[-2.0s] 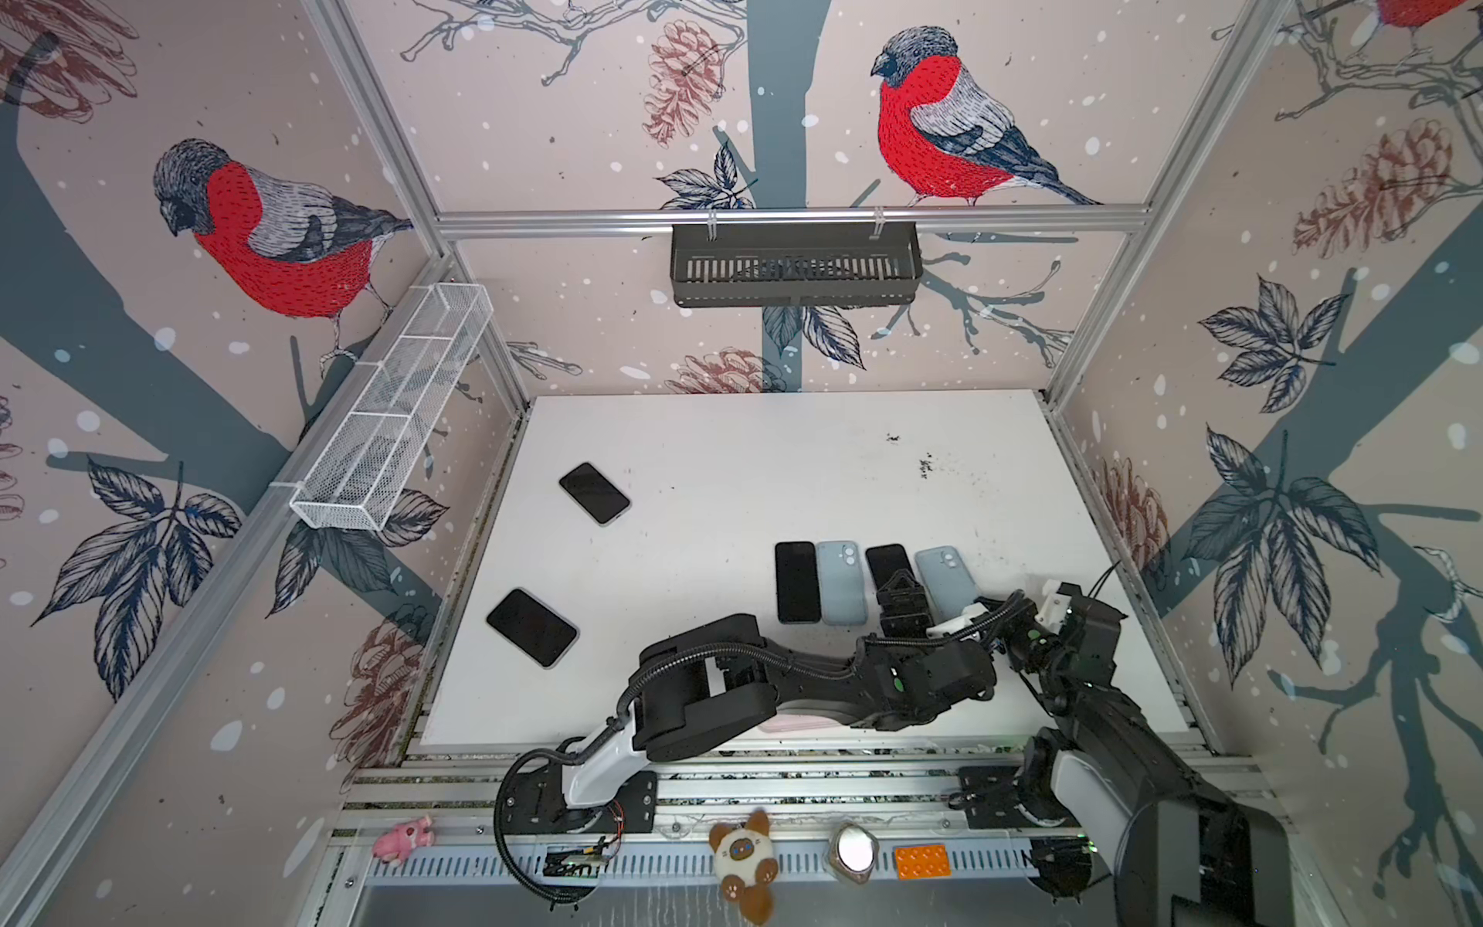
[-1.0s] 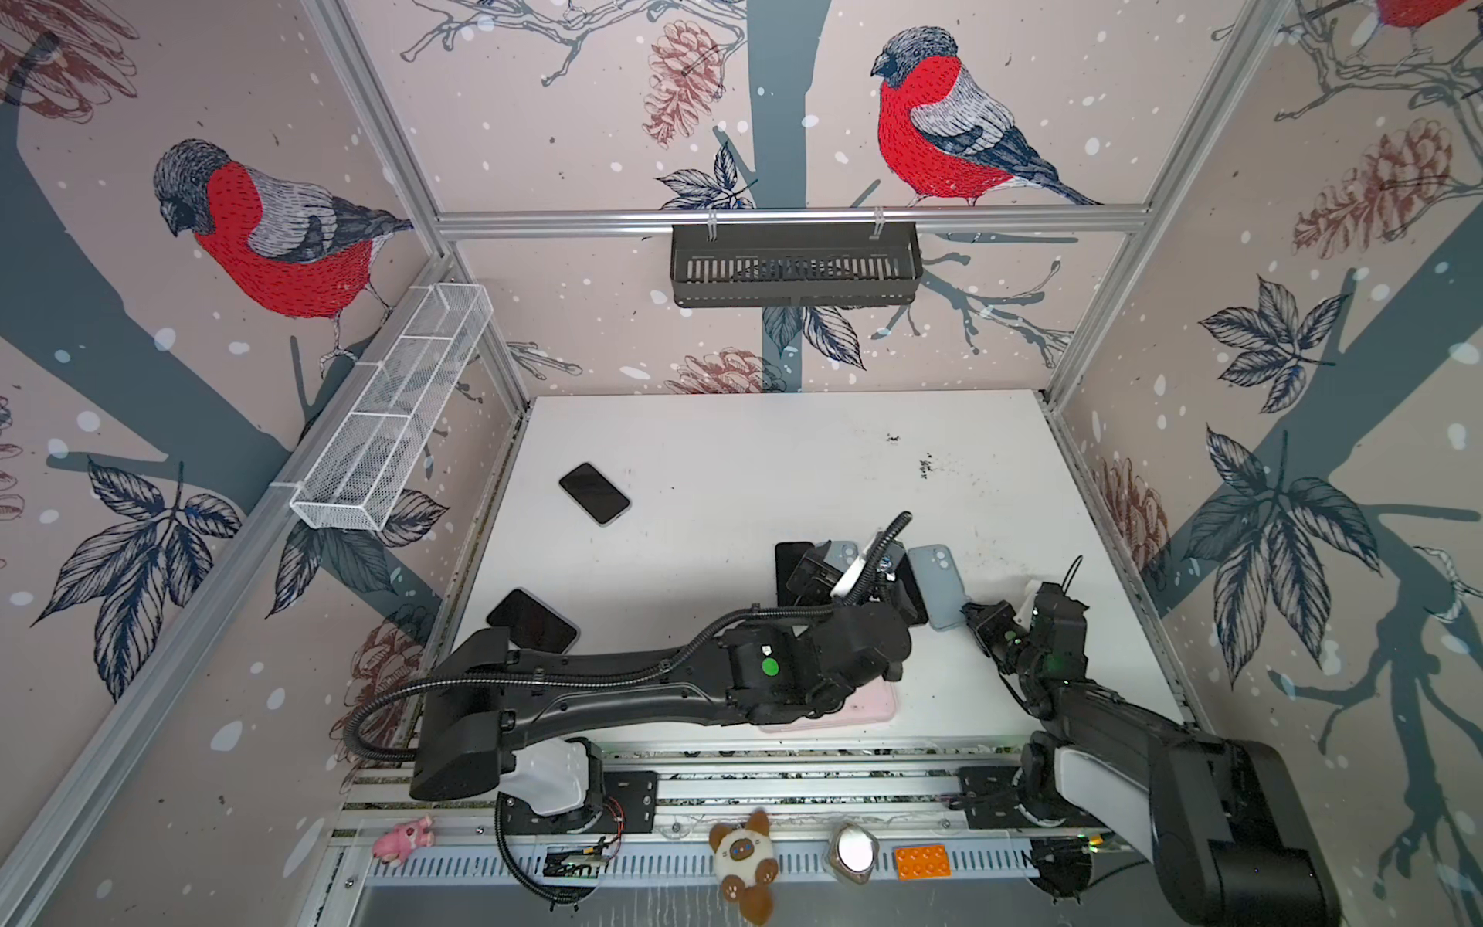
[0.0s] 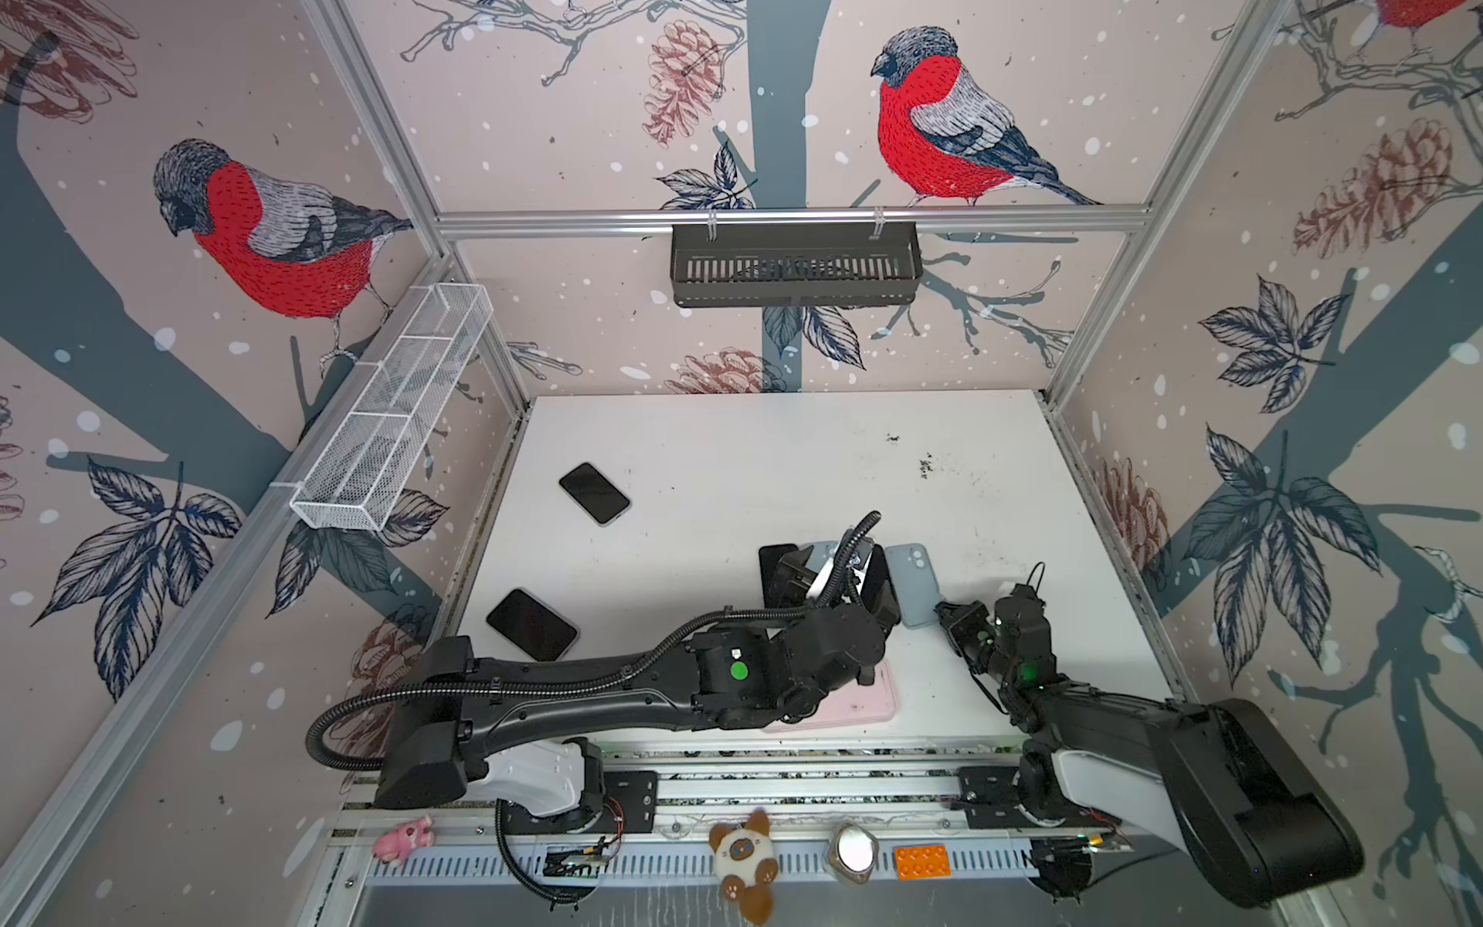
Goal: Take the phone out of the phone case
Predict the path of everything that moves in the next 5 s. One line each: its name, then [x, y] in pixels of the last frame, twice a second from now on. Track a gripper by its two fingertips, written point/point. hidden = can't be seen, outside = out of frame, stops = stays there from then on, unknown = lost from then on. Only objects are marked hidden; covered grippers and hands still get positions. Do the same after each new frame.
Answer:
bare black phone: [781, 584] [762, 591] [751, 596] [751, 596] hidden hidden hidden hidden [751, 596] stops
light blue phone case: [827, 582] [809, 589] [795, 591] stops
bare black phone: [874, 586] [855, 589] [841, 591] stops
light blue phone case: [915, 584] [897, 589] [885, 589] [900, 603] [906, 602] [894, 595] [885, 589] stops
robot's left gripper: [814, 550]/[883, 584] [800, 549]/[869, 578] [785, 547]/[854, 572] [748, 552]/[818, 569] [740, 559]/[808, 575] [739, 562]/[807, 578] [733, 565]/[802, 580] [729, 569]/[796, 584] [714, 570]/[781, 581] [631, 553]/[693, 538] [604, 523]/[655, 502]
robot's right gripper: [938, 603]/[939, 605] [919, 609]/[920, 611] [901, 606]/[905, 616] [908, 590]/[930, 623] [901, 590]/[927, 618] [882, 579]/[914, 604] [895, 589]/[938, 610] [896, 597]/[925, 611] [883, 593]/[914, 607] [904, 566]/[942, 569] [857, 590]/[896, 576]

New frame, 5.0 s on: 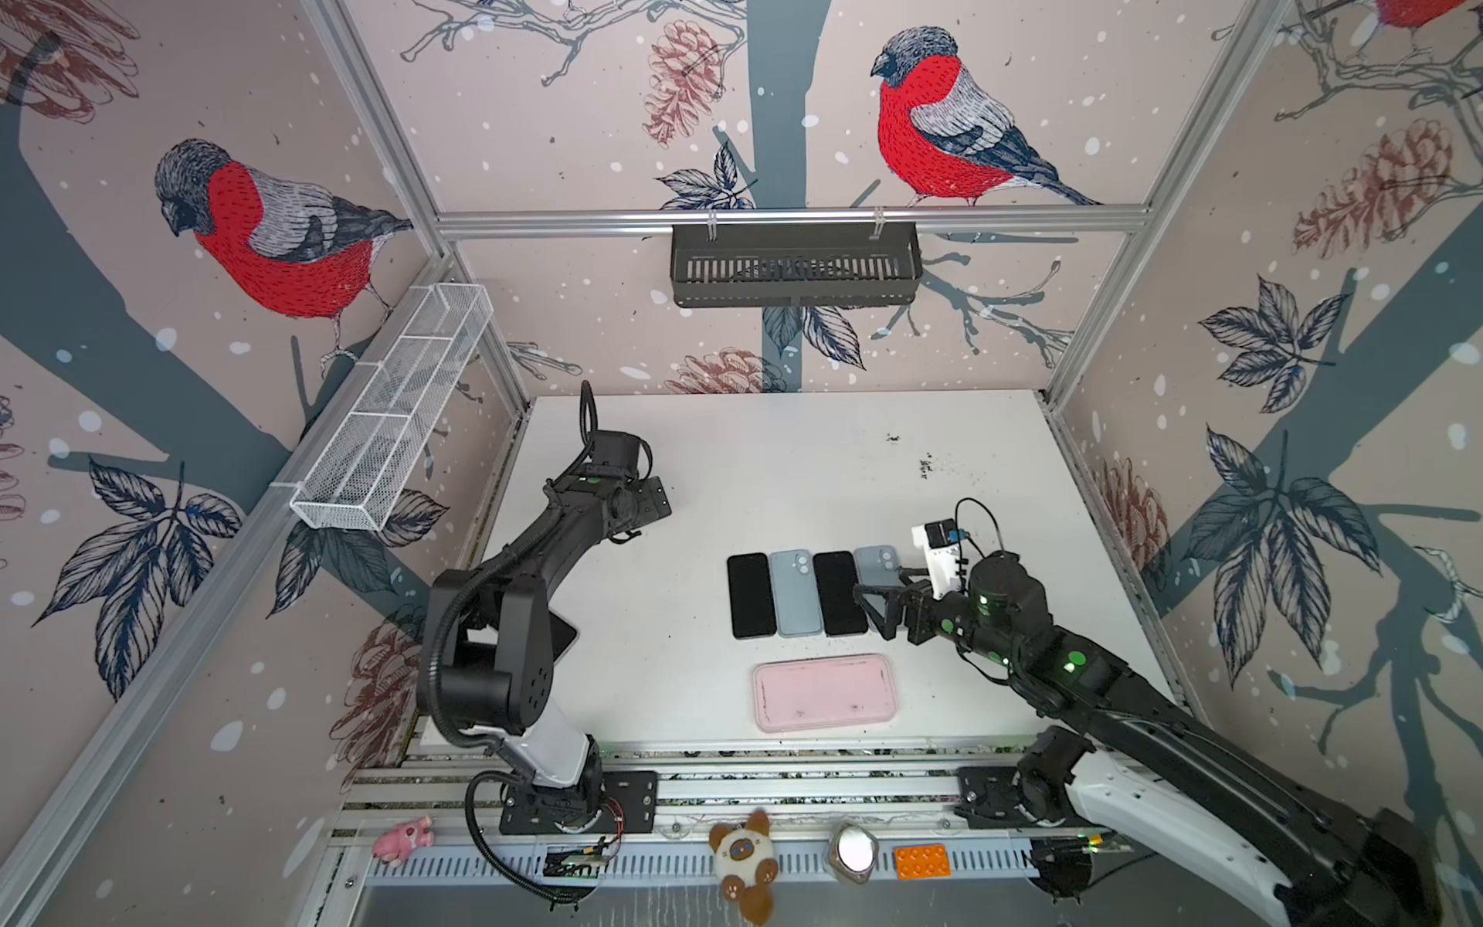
black phone in pale case: hidden hidden [593, 491] [593, 491] [593, 491] [591, 490] [592, 495] [619, 506] [671, 514] [717, 513] [743, 517]
robot's left gripper: [605, 524]/[657, 504] [585, 529]/[633, 507] [582, 524]/[629, 502] [582, 511]/[625, 486] [576, 506]/[619, 481] [570, 503]/[608, 483] [576, 507]/[611, 490] [605, 519]/[638, 498] [662, 524]/[692, 503] [706, 525]/[737, 507] [729, 528]/[761, 513]
robot's right gripper: [859, 589]/[898, 575] [841, 595]/[882, 577] [832, 591]/[873, 571] [828, 593]/[870, 572] [828, 594]/[869, 572] [826, 594]/[867, 572] [818, 587]/[860, 565] [786, 570]/[824, 551] [749, 562]/[784, 546] [736, 560]/[766, 548] [750, 543]/[770, 540]

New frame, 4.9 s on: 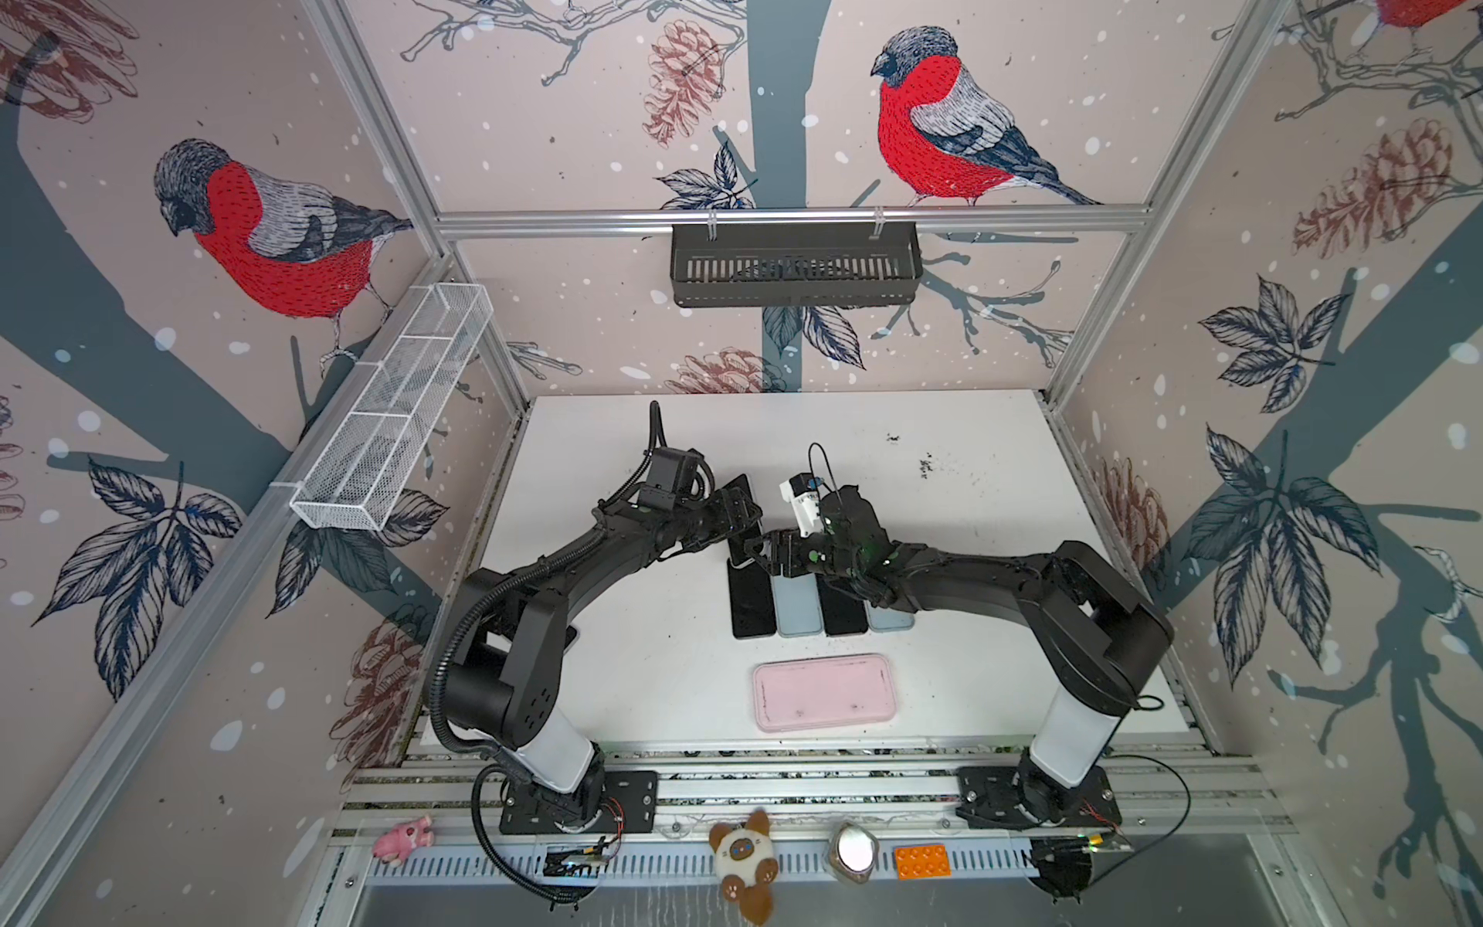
black phone in pale case: [741, 517] [753, 522] [811, 529] [850, 556] [836, 587] [825, 604] [821, 592] [807, 531] [815, 519] [824, 521] [826, 521]
robot's left gripper: [728, 528]/[760, 513] [737, 532]/[771, 518] [721, 508]/[768, 511] [771, 529]/[800, 585] [802, 576]/[809, 615] [812, 595]/[814, 609] [809, 603]/[810, 610] [786, 520]/[790, 521] [797, 528]/[799, 526] stops
robot's right gripper: [748, 543]/[770, 540] [762, 541]/[764, 541] [834, 544]/[837, 543] [868, 581]/[870, 576] [853, 617]/[854, 611] [846, 629]/[847, 623] [849, 625]/[855, 590] [897, 559]/[909, 534] [890, 566]/[888, 552] stops

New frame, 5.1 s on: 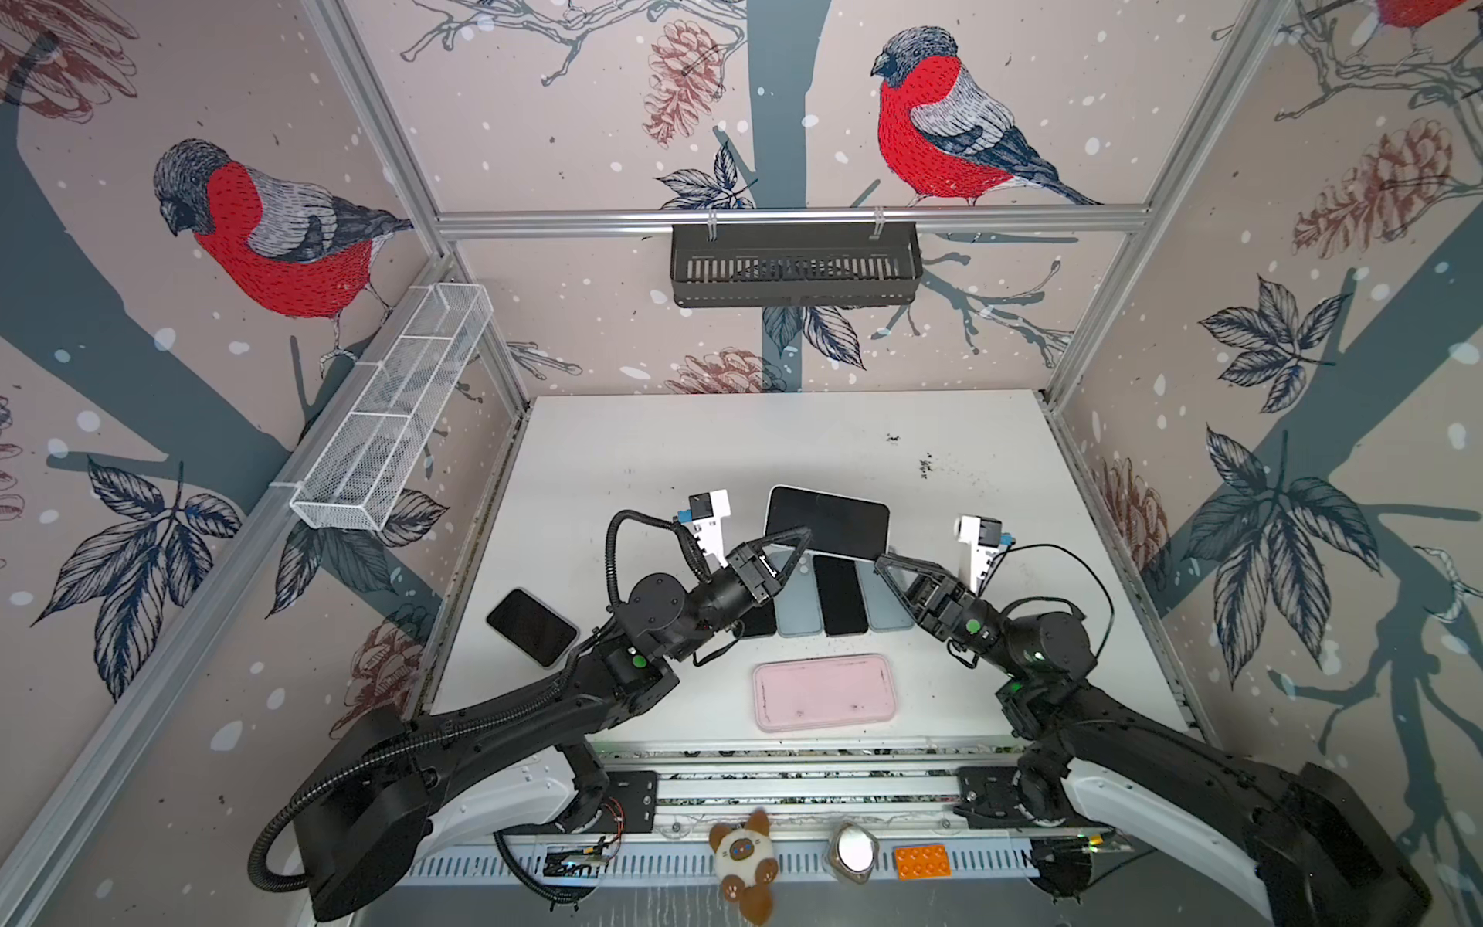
black phone in pale case: [827, 521] [833, 519] [845, 528] [846, 541] [835, 541] [836, 540] [841, 541] [848, 542] [851, 542] [844, 543] [837, 544]
robot's right gripper: [880, 564]/[877, 561] [884, 561]/[883, 560] [883, 576]/[883, 573] [873, 578]/[875, 573] [888, 617]/[893, 576] [889, 604]/[887, 580] [886, 598]/[883, 585] [886, 590]/[886, 588] [874, 602]/[875, 598] [888, 597]/[903, 571] [909, 566]/[916, 543]

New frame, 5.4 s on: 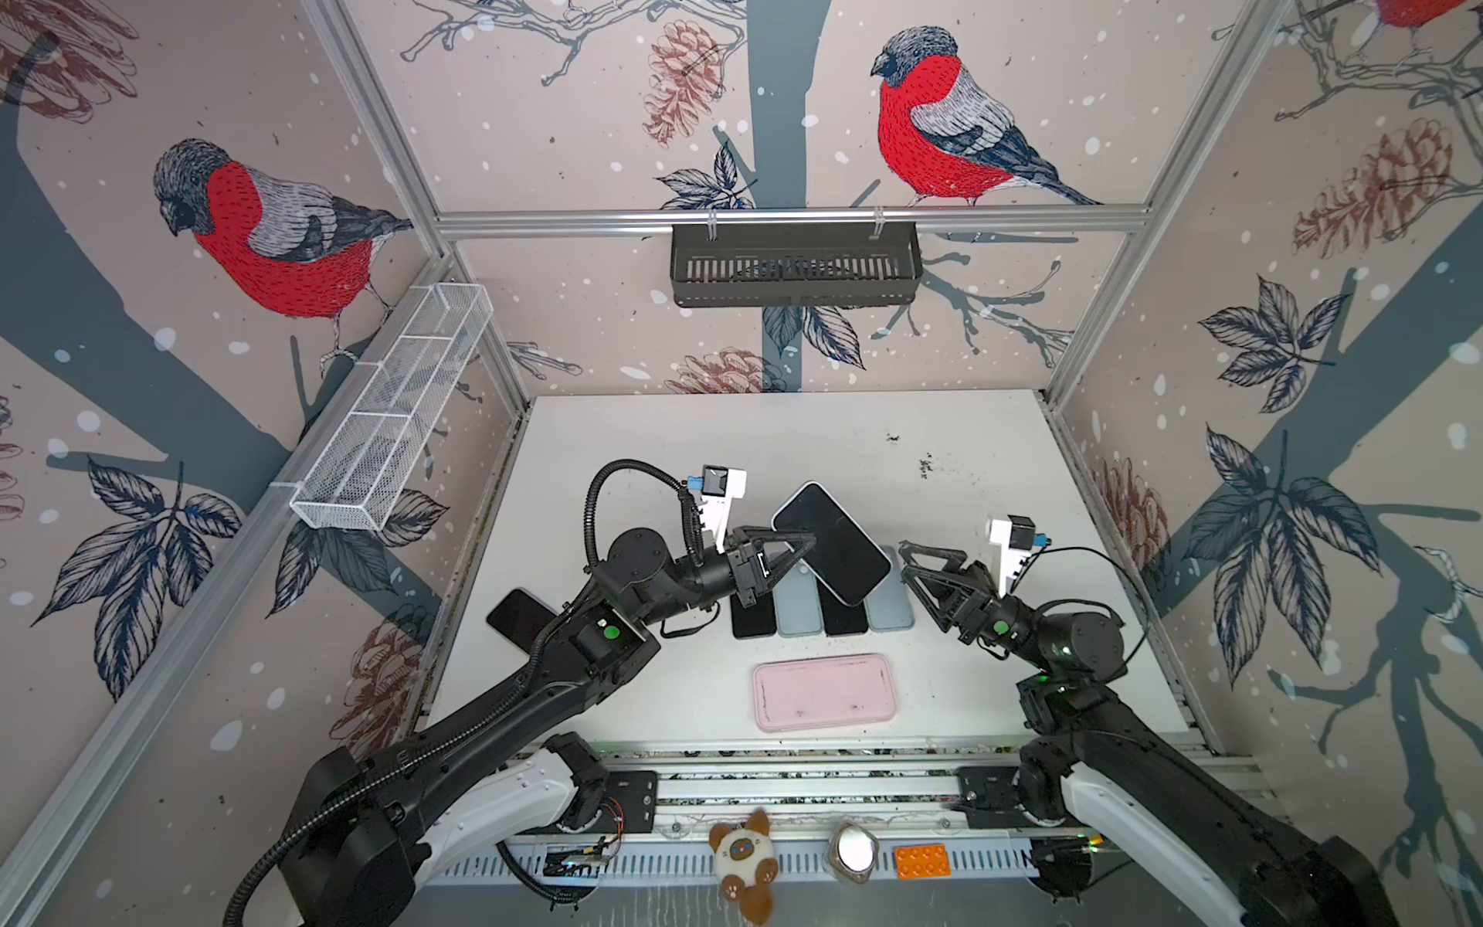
black phone in pale case: [832, 545] [822, 552] [812, 560] [802, 568] [805, 576] [807, 585] [808, 589] [807, 583] [795, 564] [775, 549] [777, 549]
robot's left gripper: [811, 535]/[814, 537] [820, 521]/[823, 524] [801, 539]/[805, 545] [795, 556]/[799, 563] [798, 569]/[801, 576] [800, 570]/[803, 577] [800, 579]/[803, 586] [820, 556]/[822, 562] [793, 523]/[797, 528] [779, 522]/[782, 527] [780, 524]/[782, 530]
robot's right gripper: [908, 574]/[904, 554] [897, 581]/[897, 563] [846, 578]/[857, 547] [835, 604]/[841, 573] [829, 609]/[831, 583] [826, 608]/[826, 598] [822, 623]/[822, 614] [819, 615]/[819, 615] [820, 611]/[821, 584] [816, 613]/[815, 573] [805, 608]/[802, 573]

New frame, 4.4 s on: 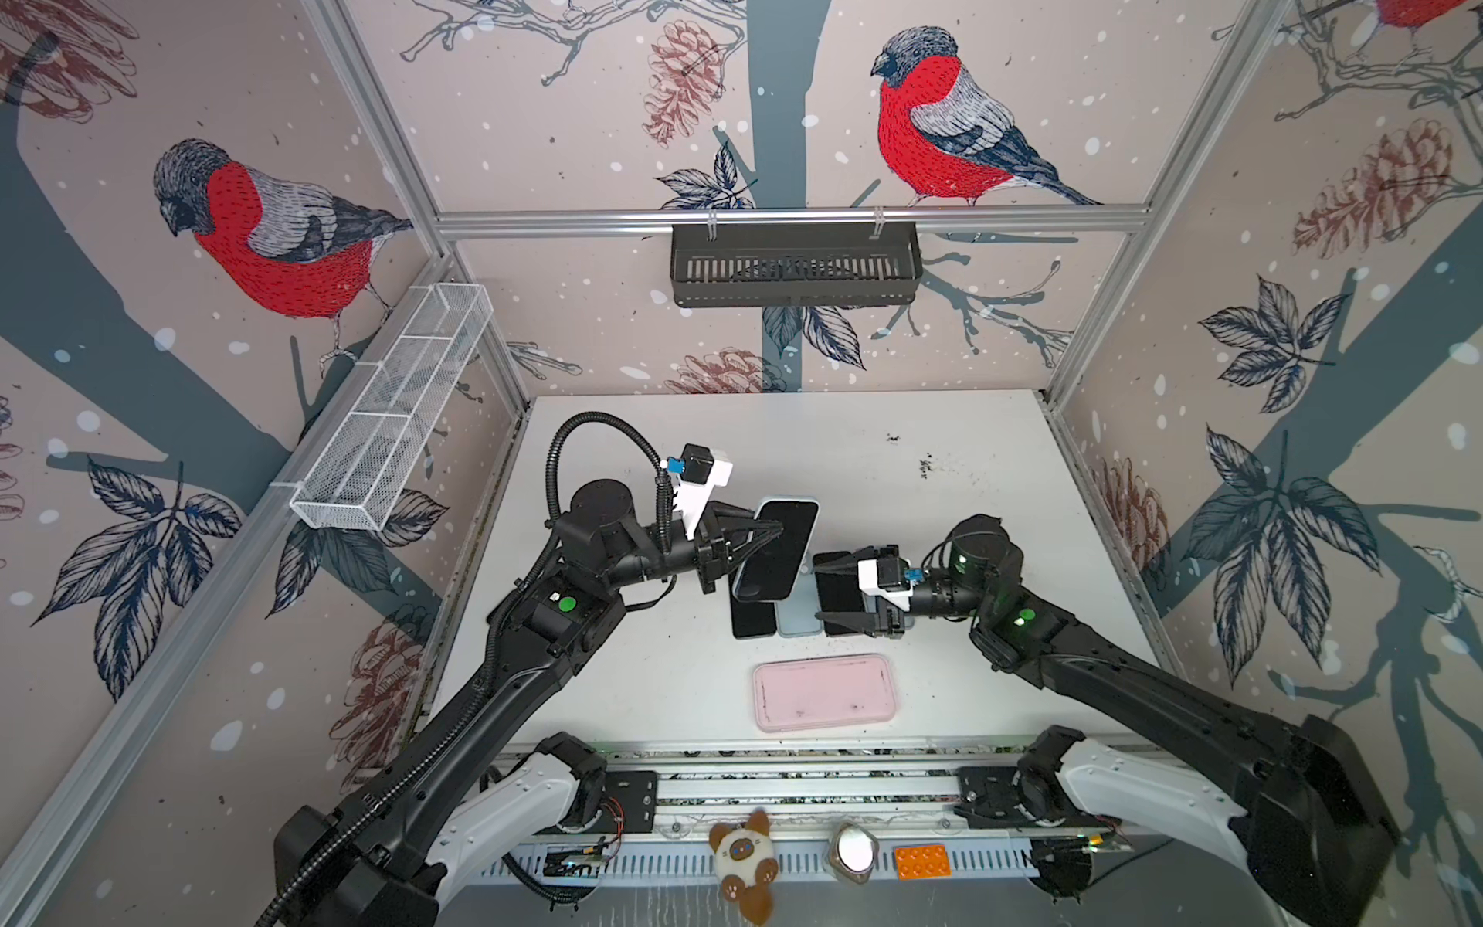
robot's left gripper: [778, 521]/[781, 526] [780, 524]/[782, 530] [780, 522]/[782, 528] [787, 525]/[789, 531] [801, 515]/[803, 520] [794, 520]/[796, 524] [761, 501]/[762, 501] [758, 500]/[758, 499] [752, 498]/[751, 497] [750, 500]/[749, 499] [761, 504]/[761, 503]
robot's right gripper: [820, 614]/[819, 573] [807, 610]/[804, 574] [796, 601]/[795, 581] [797, 600]/[797, 596] [798, 593]/[797, 589] [820, 584]/[824, 565] [865, 549]/[872, 533] [839, 574]/[839, 566] [825, 582]/[823, 573] [819, 582]/[817, 573] [819, 567]/[818, 562]

